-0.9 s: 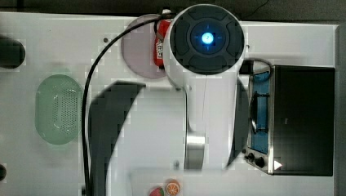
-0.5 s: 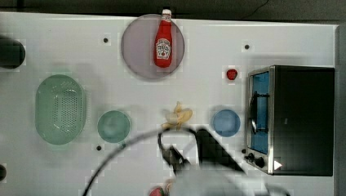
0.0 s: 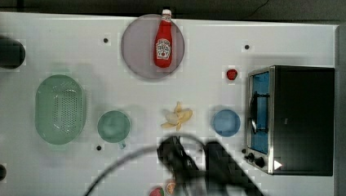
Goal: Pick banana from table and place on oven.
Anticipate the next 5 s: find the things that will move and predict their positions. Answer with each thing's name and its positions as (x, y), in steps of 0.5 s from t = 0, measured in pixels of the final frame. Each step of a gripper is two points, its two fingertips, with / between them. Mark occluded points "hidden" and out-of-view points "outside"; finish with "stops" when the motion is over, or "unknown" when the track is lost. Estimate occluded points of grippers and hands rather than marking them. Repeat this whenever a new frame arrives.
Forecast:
peeled toy banana: (178, 116) (178, 116) (178, 116) (178, 116) (178, 116) (179, 114) (182, 105) (214, 114) (255, 128) hidden hidden
gripper: (205, 182)/(177, 148) (197, 137)/(178, 114) (192, 126)/(177, 108) (194, 125)/(180, 108) (185, 122)/(177, 113) (184, 112)/(177, 105) (192, 111)/(184, 101) (228, 123)/(219, 110) (271, 136)/(264, 125) (312, 126)/(302, 117) (309, 127)/(297, 116)

